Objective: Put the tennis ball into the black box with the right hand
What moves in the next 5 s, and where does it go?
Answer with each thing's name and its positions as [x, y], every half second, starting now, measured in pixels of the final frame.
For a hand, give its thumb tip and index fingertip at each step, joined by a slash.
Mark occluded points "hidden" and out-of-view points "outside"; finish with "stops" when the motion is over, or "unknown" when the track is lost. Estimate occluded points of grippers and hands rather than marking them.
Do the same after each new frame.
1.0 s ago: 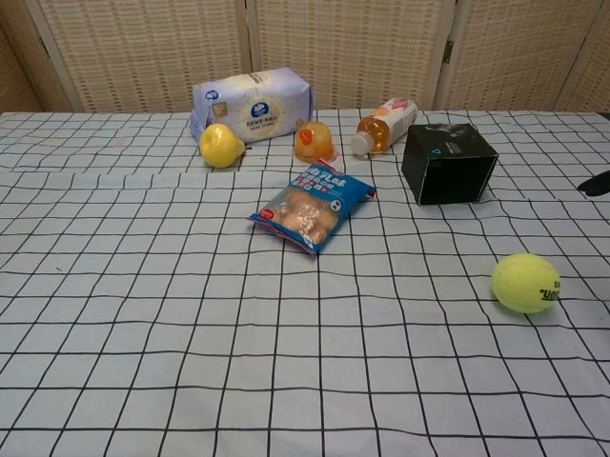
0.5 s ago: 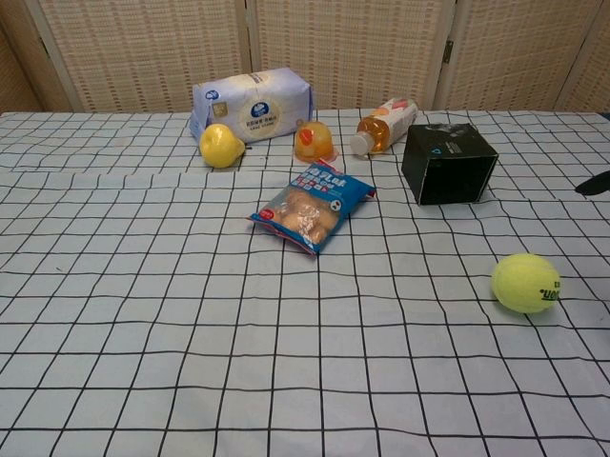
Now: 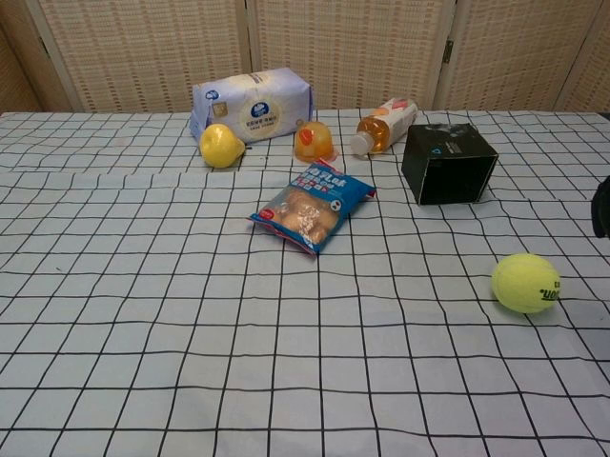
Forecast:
yellow-green tennis ball: [525, 283] [525, 283] [524, 280] [513, 266] [492, 245] [468, 227] [464, 216] [456, 203] [442, 197] [437, 172] [436, 169]
right robot hand: [608, 240]/[600, 231] [602, 326]/[591, 324] [571, 368]/[551, 356] [545, 347]/[525, 334] [518, 318]/[503, 309] [490, 289]/[476, 281] [484, 275]/[470, 268] [478, 256]/[467, 248] [467, 249]/[455, 241] [445, 252]/[428, 189] [445, 247]/[427, 169]

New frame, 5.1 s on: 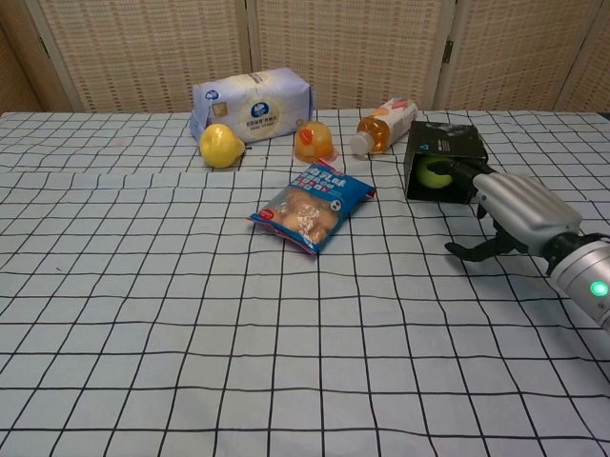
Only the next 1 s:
right robot hand: [446, 246]/[428, 167] [493, 225]/[482, 174] outside

